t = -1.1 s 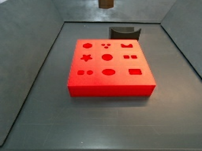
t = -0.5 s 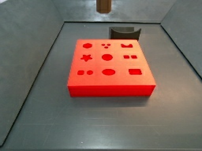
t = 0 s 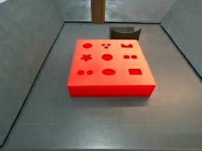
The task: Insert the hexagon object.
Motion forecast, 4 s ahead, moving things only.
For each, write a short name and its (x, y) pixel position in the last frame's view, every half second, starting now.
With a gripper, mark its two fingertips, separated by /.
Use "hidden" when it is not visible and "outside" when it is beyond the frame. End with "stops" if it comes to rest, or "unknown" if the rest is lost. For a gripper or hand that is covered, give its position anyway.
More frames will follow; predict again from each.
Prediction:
brown hexagonal peg: (98, 4) (97, 7) (94, 7) (92, 11) (91, 18) (86, 23) (85, 27) (85, 33) (89, 37)
robot gripper: outside outside outside (87, 5)/(98, 3) (86, 14)/(97, 12) (80, 21)/(91, 18) (80, 25)/(90, 21) (80, 30)/(90, 27) (85, 35)/(95, 31)

